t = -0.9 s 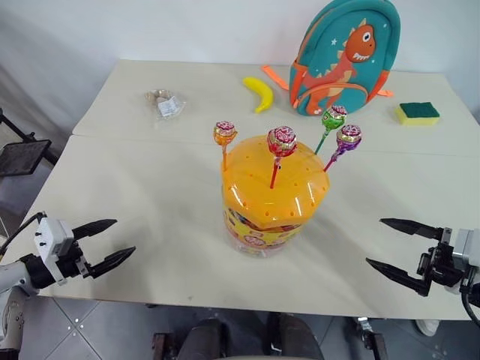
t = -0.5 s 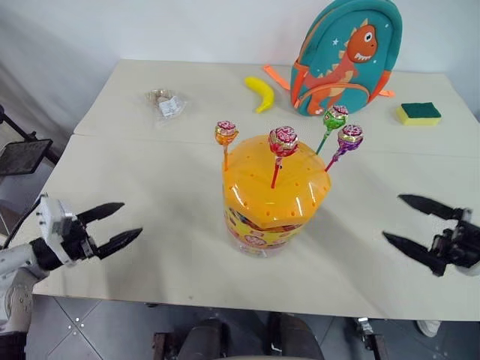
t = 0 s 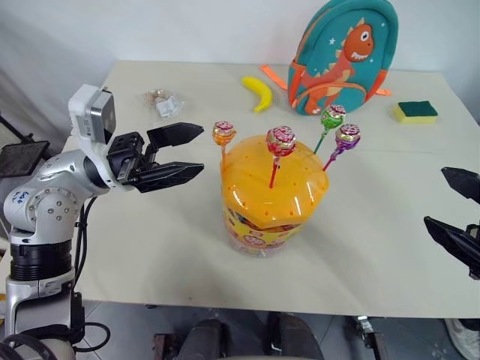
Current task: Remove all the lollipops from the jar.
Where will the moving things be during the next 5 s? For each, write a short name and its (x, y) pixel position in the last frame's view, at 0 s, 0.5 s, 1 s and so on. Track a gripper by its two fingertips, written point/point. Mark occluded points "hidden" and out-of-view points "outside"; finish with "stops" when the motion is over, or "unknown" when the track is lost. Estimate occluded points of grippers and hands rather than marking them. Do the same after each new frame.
orange lollipop: (225, 142) (228, 141) (152, 184) (91, 228) (99, 227) (101, 227) hidden hidden (101, 227) (104, 238) (129, 241)
red lollipop: (281, 152) (281, 152) (284, 154) (291, 155) (283, 154) (282, 154) (284, 153) (288, 152) (195, 137) (97, 190) (99, 207)
left gripper: (203, 130)/(204, 166) (224, 146)/(229, 159) (151, 185)/(154, 192) (92, 227)/(95, 229) (77, 223)/(89, 229) (183, 170)/(178, 199) (269, 144)/(260, 196) (290, 153)/(289, 177) (200, 142)/(202, 147) (103, 191)/(104, 194) (88, 213)/(101, 219)
right gripper: (441, 169)/(424, 218) (439, 185)/(419, 232) (409, 186)/(393, 241) (383, 191)/(373, 250) (406, 197)/(393, 252) (429, 191)/(411, 246) (436, 190)/(413, 245) (438, 193)/(411, 245) (429, 189)/(403, 240) (403, 193)/(383, 241) (392, 186)/(371, 226)

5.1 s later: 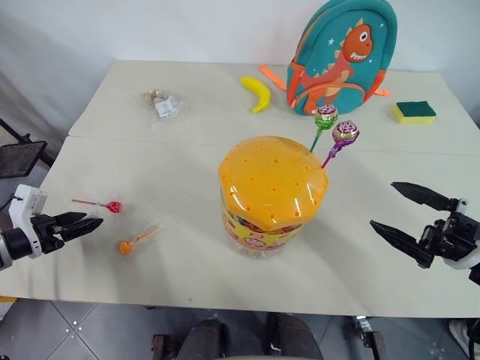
red lollipop: (102, 205) (114, 200) stops
purple lollipop: (342, 140) (342, 140) (344, 141) (387, 115) (394, 160) (400, 204) (402, 231) (408, 232) (414, 236) (408, 231) (409, 232)
green lollipop: (324, 124) (324, 124) (327, 125) (330, 127) (324, 126) (317, 126) (317, 124) (333, 120) (447, 93) (444, 212) (429, 219)
left gripper: (87, 214)/(103, 220) (95, 142)/(109, 173) (142, 137)/(149, 173) (168, 138)/(166, 182) (165, 151)/(161, 195) (162, 164)/(157, 209) (153, 166)/(149, 209) (150, 161)/(149, 203) (173, 181)/(167, 230) (180, 205)/(171, 255) (181, 207)/(174, 256)
right gripper: (391, 184)/(370, 221) (377, 146)/(361, 190) (332, 136)/(322, 160) (373, 118)/(368, 122) (388, 130)/(378, 142) (403, 143)/(388, 162) (381, 129)/(367, 153) (338, 123)/(332, 133) (422, 93)/(419, 97) (449, 214)/(439, 219) (452, 220)/(431, 229)

